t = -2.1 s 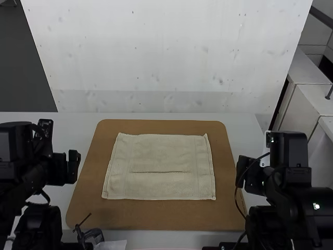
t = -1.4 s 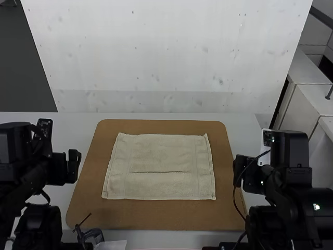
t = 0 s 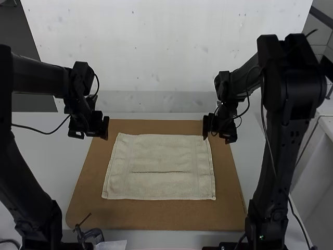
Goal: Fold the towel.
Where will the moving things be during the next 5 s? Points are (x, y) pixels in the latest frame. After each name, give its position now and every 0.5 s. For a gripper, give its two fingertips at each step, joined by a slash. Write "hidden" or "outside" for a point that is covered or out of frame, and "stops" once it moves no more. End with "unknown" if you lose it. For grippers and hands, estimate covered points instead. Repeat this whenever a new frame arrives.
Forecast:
beige towel: (160, 167) (160, 167) (160, 167) (160, 167) (160, 167) (160, 166) (161, 165) (163, 135) (163, 143) (163, 152) (163, 157)
left gripper: (107, 140)/(83, 139) (108, 138)/(84, 136) (111, 142)/(88, 140) (121, 136)/(100, 134) (125, 138)/(112, 137) (122, 139)/(119, 139) (123, 134)/(120, 134) (122, 107)/(119, 106) (118, 126)/(115, 126) (115, 145)/(112, 145) (113, 154)/(110, 154)
right gripper: (204, 140)/(226, 144) (197, 143)/(217, 145) (201, 140)/(208, 140) (202, 140)/(206, 140) (203, 140)/(206, 140) (203, 140)/(206, 140) (203, 140)/(207, 140) (204, 104)/(208, 104) (207, 122)/(210, 122) (209, 139)/(212, 139) (211, 146)/(214, 146)

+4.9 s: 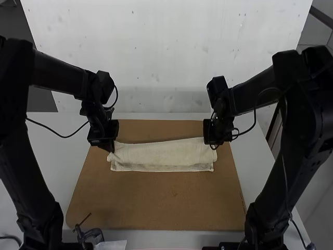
beige towel: (163, 156) (164, 158) (163, 157) (163, 157) (163, 158) (163, 159) (163, 159) (172, 158) (194, 156) (202, 153) (189, 151)
left gripper: (113, 153)/(110, 153) (113, 158)/(110, 158) (116, 153)/(112, 153) (116, 146)/(107, 146) (116, 138)/(100, 139) (116, 130)/(92, 133) (116, 132)/(92, 135) (113, 133)/(89, 137) (113, 134)/(88, 138) (112, 135)/(87, 139) (110, 137)/(85, 140)
right gripper: (211, 145)/(214, 145) (211, 146)/(214, 146) (210, 147)/(213, 147) (208, 150)/(216, 151) (206, 155)/(220, 157) (204, 159)/(224, 163) (209, 162)/(213, 162) (219, 155)/(223, 156) (234, 150)/(238, 151) (221, 144)/(225, 145) (184, 142)/(188, 143)

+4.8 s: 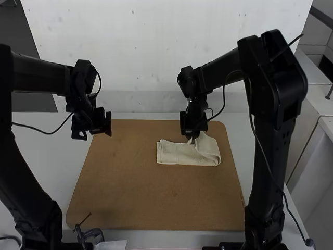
beige towel: (191, 151) (186, 151) (183, 151) (182, 151) stops
left gripper: (111, 136)/(86, 140) (109, 137)/(84, 141) (107, 137)/(82, 142) (108, 138)/(83, 143) (109, 139)/(84, 143) (108, 139)/(84, 142) (108, 138)/(84, 142) (109, 135)/(85, 139) (111, 132)/(86, 134) (109, 123)/(84, 133) (102, 112)/(76, 131)
right gripper: (189, 141)/(193, 142) (176, 144)/(180, 144) (167, 146)/(171, 146) (167, 138)/(171, 138) (169, 127)/(173, 127) (165, 135)/(169, 135) (160, 142)/(165, 142) (175, 137)/(184, 139) (202, 124)/(220, 130) (222, 129)/(246, 136) (233, 142)/(261, 149)

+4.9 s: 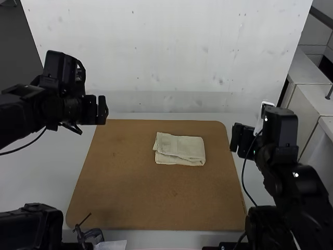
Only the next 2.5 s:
left gripper: (107, 114)/(81, 134) (86, 104)/(56, 119) (65, 95)/(30, 104) (65, 109)/(30, 116) (72, 130)/(37, 133) (78, 151)/(44, 151)
right gripper: (233, 142)/(261, 149) (233, 141)/(262, 147) (234, 139)/(264, 146) (234, 142)/(265, 148) (234, 146)/(266, 152) (235, 150)/(266, 156)

